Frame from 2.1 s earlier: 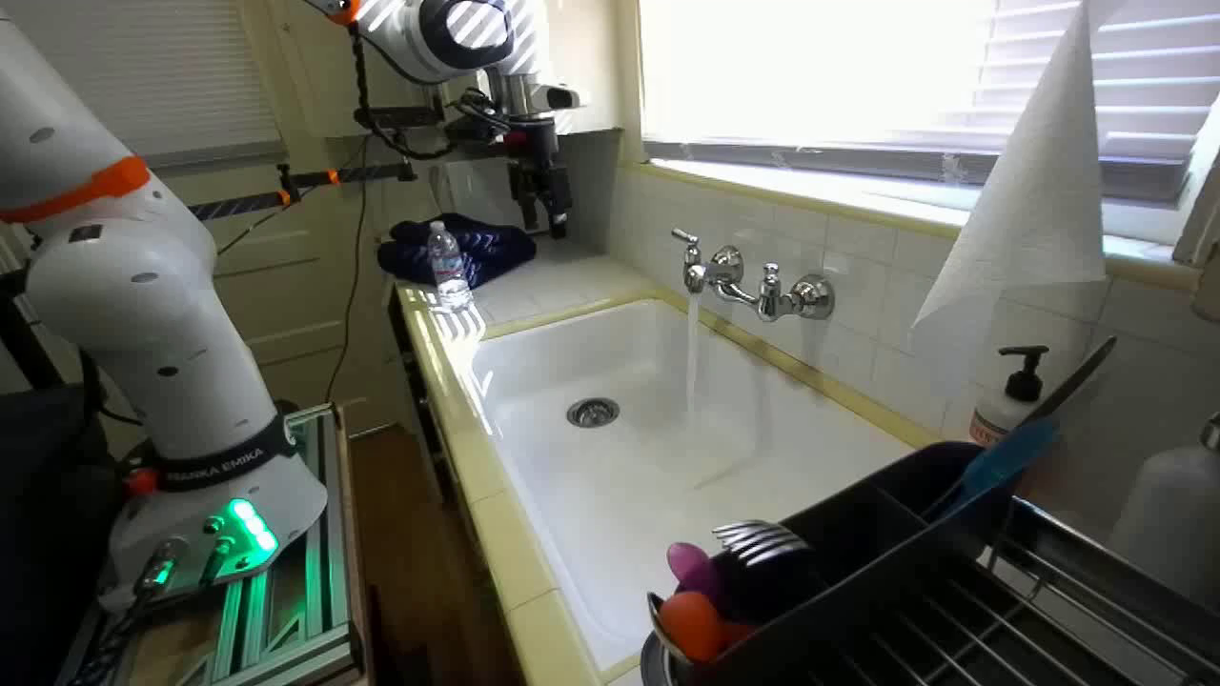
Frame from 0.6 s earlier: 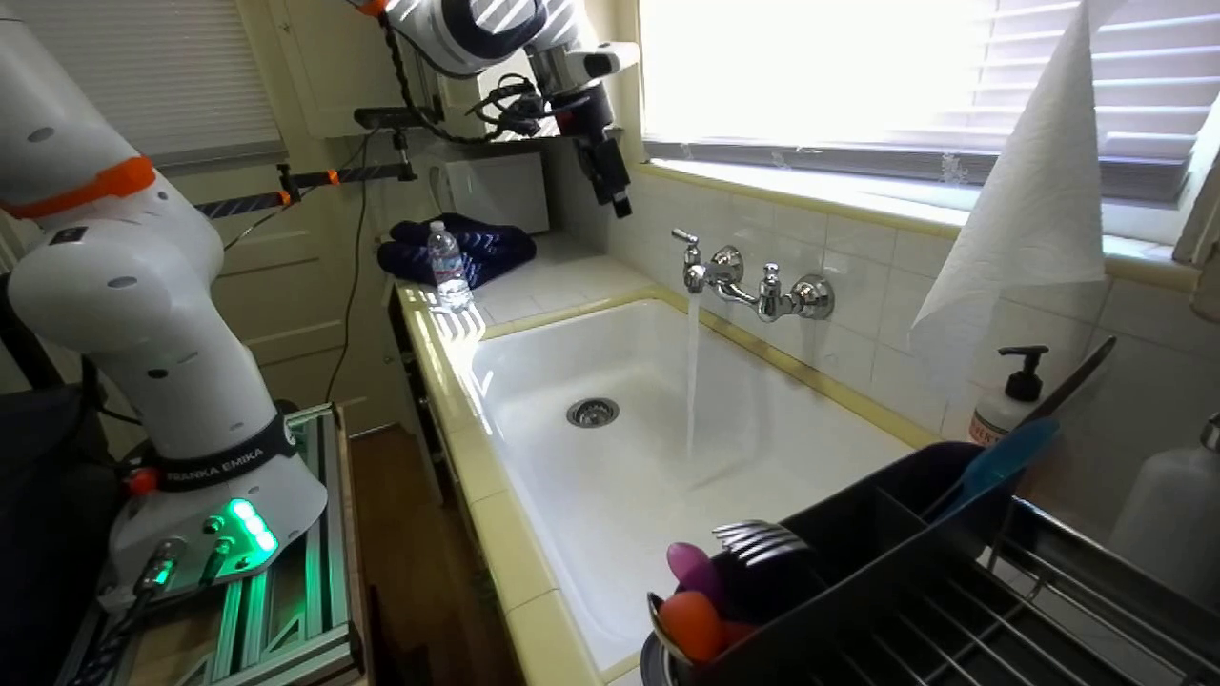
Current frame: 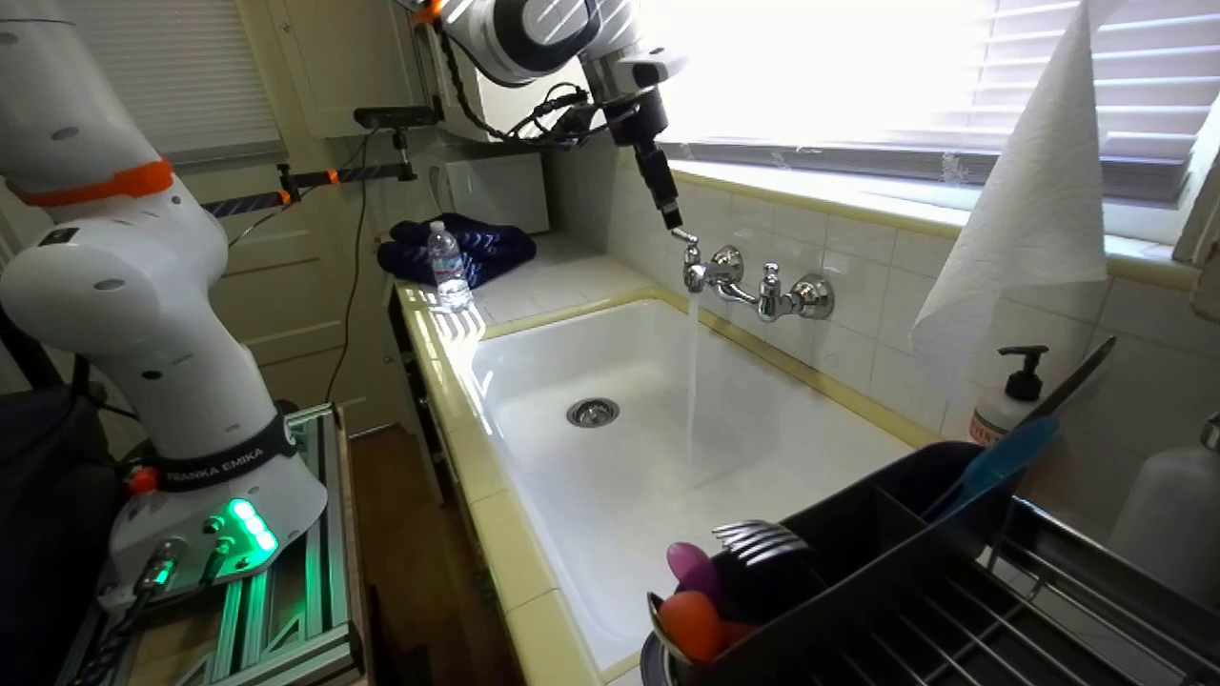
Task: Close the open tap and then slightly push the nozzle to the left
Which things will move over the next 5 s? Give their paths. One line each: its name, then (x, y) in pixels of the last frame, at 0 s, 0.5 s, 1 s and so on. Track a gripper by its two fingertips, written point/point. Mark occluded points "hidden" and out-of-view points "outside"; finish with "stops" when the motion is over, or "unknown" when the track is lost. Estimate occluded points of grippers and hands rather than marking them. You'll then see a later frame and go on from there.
gripper: (674, 227)/(663, 210) (700, 241)/(692, 222) (720, 260)/(713, 239) (731, 275)/(725, 252) (744, 297)/(738, 273) (763, 312)/(756, 288) (774, 318)/(765, 294) (783, 317)/(774, 294) (792, 316)/(778, 294) (809, 316)/(791, 294) (844, 304)/(823, 280)

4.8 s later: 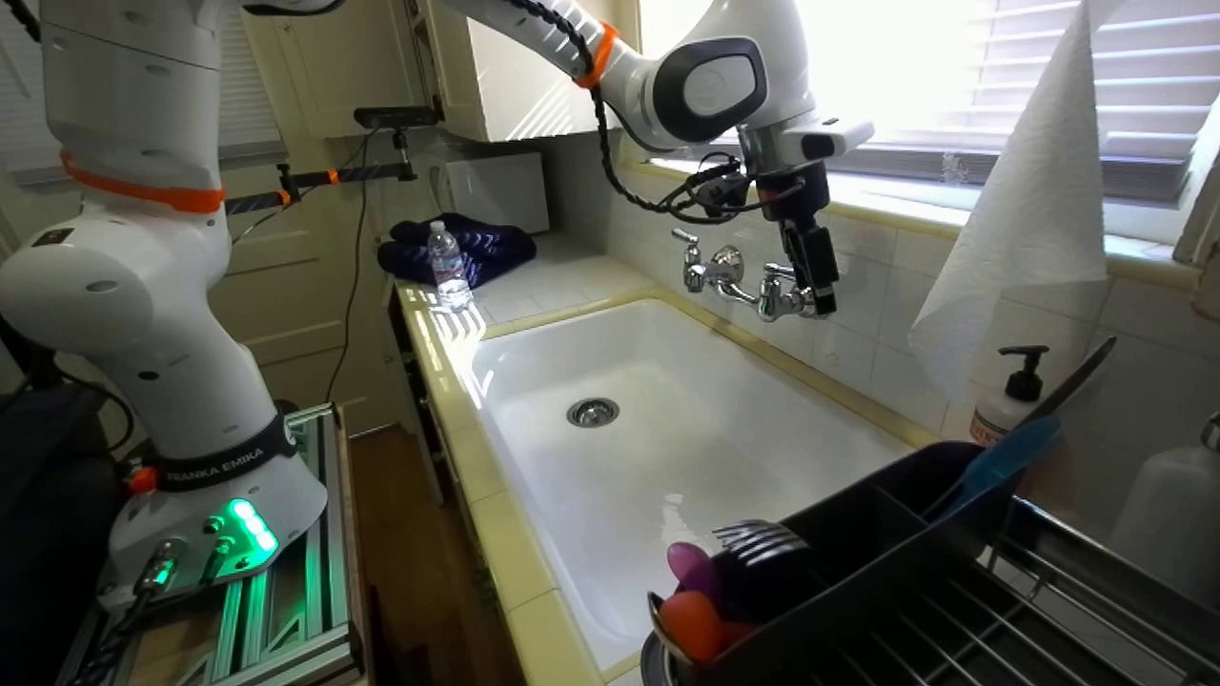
gripper: (827, 312)/(807, 289) (858, 290)/(837, 266) (830, 270)/(809, 252) (754, 243)/(728, 230) (704, 271)/(665, 254) (707, 282)/(660, 269) (705, 278)/(657, 266) (699, 279)/(651, 265) (680, 279)/(639, 262) (670, 277)/(634, 260) (670, 276)/(636, 258)

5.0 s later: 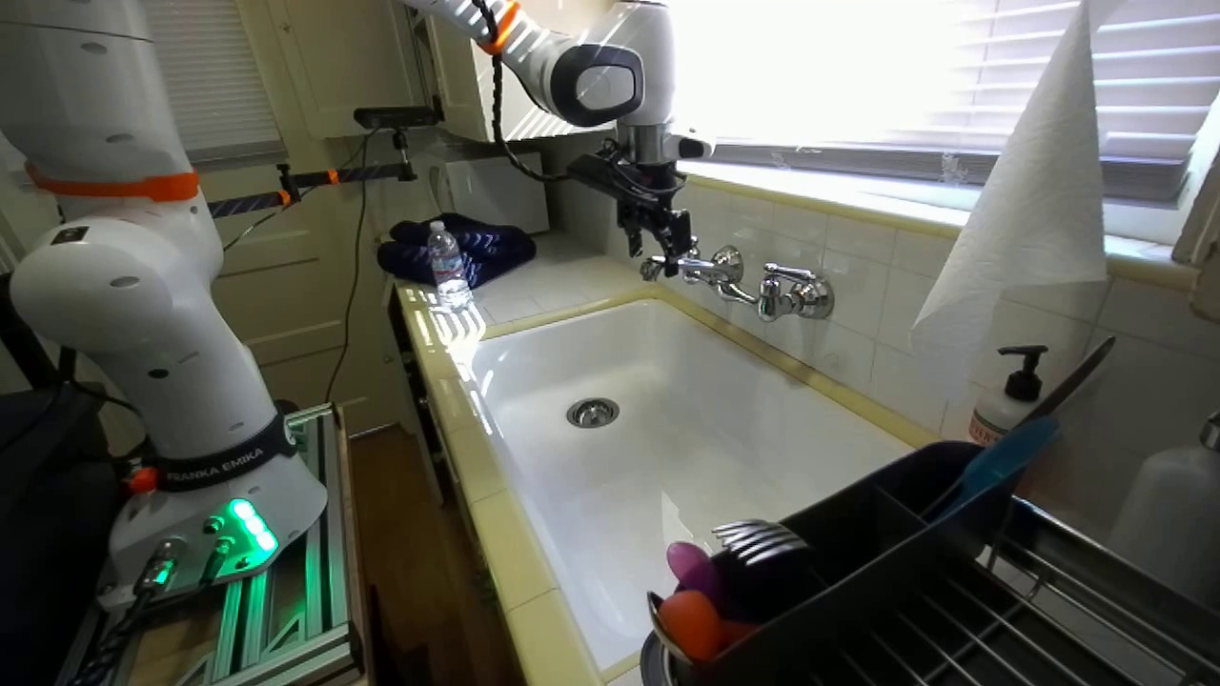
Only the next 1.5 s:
gripper: (670, 276)/(636, 258) (671, 275)/(639, 258) (675, 263)/(644, 252) (666, 246)/(640, 237)

